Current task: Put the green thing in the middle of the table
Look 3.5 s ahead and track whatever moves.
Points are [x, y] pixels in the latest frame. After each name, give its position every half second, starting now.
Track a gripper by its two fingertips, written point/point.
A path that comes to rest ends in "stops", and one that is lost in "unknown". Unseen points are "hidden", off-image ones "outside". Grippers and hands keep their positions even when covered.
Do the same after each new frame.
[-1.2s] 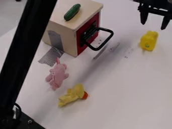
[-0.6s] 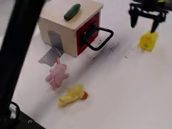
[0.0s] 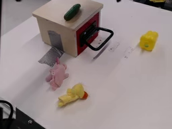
green toy cucumber: [72, 12] [73, 13] [77, 15] [78, 16] [79, 16] [89, 40] [99, 65] [107, 84]
black robot gripper: [98, 0]/[118, 2] [80, 2]/[100, 6] [72, 10]/[91, 15] [71, 14]/[86, 18] [76, 15]/[85, 18] [84, 38]/[96, 43] [93, 60]/[108, 67] [100, 78]/[117, 86]

